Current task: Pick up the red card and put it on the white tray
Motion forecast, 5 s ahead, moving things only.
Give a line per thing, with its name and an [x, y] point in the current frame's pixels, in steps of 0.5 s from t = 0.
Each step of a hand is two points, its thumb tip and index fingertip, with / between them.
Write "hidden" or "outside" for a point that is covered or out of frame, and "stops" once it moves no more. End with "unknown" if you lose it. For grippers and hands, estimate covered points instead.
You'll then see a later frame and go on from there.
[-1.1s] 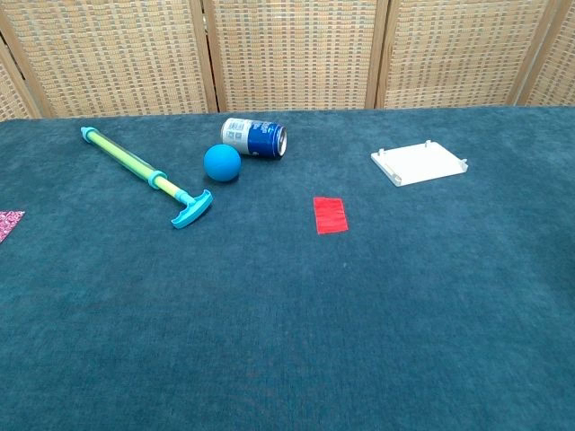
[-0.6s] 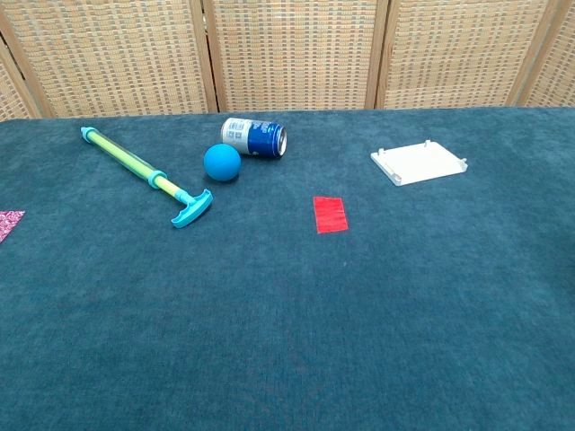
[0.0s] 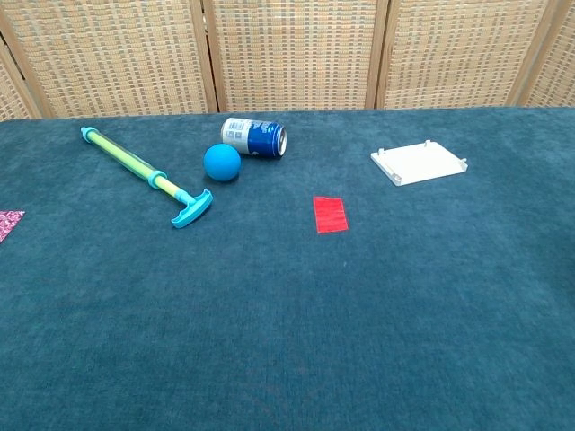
robot hand: outside [536, 221]/[504, 98] [391, 220]/[367, 121] [341, 237]/[322, 150] [330, 236]/[314, 154] [329, 233]/[317, 160] [327, 211]/[314, 145] [330, 205]/[314, 136] [337, 224]/[319, 146] [332, 232]/[317, 159] [325, 233]/[315, 172]

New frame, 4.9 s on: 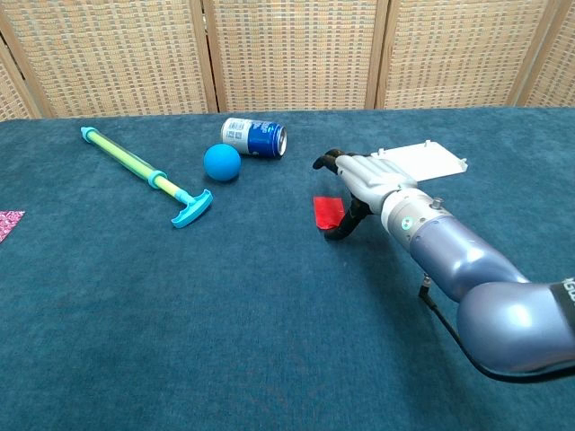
red card: [330, 212] [330, 211] [330, 211] [330, 211] [329, 210] [328, 208] [326, 201] [320, 182] [332, 146] [399, 122] [501, 162]
robot hand: [325, 234]/[314, 166] [326, 229]/[320, 194] [328, 226]/[328, 214] [329, 228]/[333, 221] [330, 227]/[334, 221] [330, 222]/[333, 216] [319, 200]/[323, 195] [311, 172]/[314, 168] [331, 132]/[334, 127] [414, 101]/[420, 94] [533, 135]/[543, 122]

